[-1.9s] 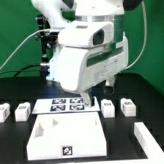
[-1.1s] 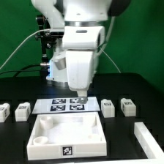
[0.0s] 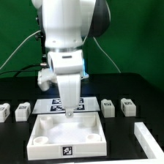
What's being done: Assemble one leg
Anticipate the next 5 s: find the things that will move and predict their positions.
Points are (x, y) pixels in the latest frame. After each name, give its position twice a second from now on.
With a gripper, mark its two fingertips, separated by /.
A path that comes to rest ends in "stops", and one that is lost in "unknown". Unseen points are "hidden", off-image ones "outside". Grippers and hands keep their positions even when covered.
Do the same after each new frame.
white square tabletop: (67, 136) (67, 136) (71, 138) (77, 140) (85, 142) (98, 143) (109, 144) stops
robot gripper: (69, 118)/(70, 104) (67, 123)/(68, 114) (69, 126)/(69, 120) (73, 127)/(73, 122) (79, 128)/(79, 124) (91, 130)/(90, 127) (100, 134)/(99, 127) (101, 138)/(98, 123) (100, 138)/(97, 122) (105, 124)/(111, 110) (113, 117)/(137, 106)

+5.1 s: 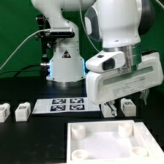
white table leg with tags: (128, 107) (128, 107) (128, 107) (128, 107) (128, 107) (130, 107) (130, 107) (126, 100) (129, 98) (134, 98) (138, 98)
robot gripper: (115, 116)/(142, 106) (124, 109)/(152, 103) (126, 106)/(154, 101) (122, 108)/(149, 104) (122, 109)/(142, 106) (124, 108)/(137, 106) (124, 108)/(137, 106) (119, 102)/(132, 99) (121, 98)/(136, 95) (124, 95)/(142, 90) (126, 93)/(146, 88)

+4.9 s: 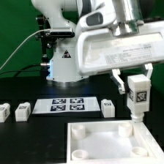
white table leg with tags: (139, 98) (136, 101) (139, 128) (141, 132) (140, 133) (139, 135) stops
robot gripper: (126, 93)/(147, 87) (124, 96)/(144, 91) (126, 120)/(148, 114) (127, 126)/(149, 121) (127, 128)/(148, 123) (127, 130)/(148, 125) (124, 131)/(150, 126) (118, 133)/(155, 126) (118, 129)/(156, 122) (120, 116)/(157, 109) (119, 122)/(156, 114)

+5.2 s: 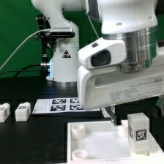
robot gripper: (119, 125)/(156, 117) (123, 130)/(155, 124) (128, 129)/(149, 125) (130, 126)/(147, 129) (133, 124)/(147, 132) (131, 124)/(152, 133) (124, 126)/(161, 132) (120, 129)/(157, 128) (127, 129)/(148, 130) (125, 129)/(148, 133) (124, 129)/(150, 135)

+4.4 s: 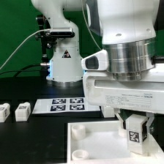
robot gripper: (126, 129)/(148, 133) (124, 129)/(150, 134) (122, 129)/(151, 136) (121, 129)/(153, 136) (122, 130)/(157, 129) (128, 129)/(150, 133) (132, 128)/(145, 137) (133, 124)/(146, 141) (122, 129)/(153, 138) (121, 131)/(157, 134) (126, 130)/(150, 134)

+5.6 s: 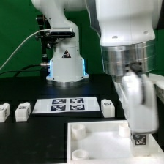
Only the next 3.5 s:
robot gripper: (136, 128)/(138, 139) (140, 127)/(134, 139) (133, 127)/(148, 143) (130, 129)/(148, 139) (126, 130)/(149, 135) (131, 130)/(144, 137) (137, 128)/(139, 140) (138, 127)/(138, 144)

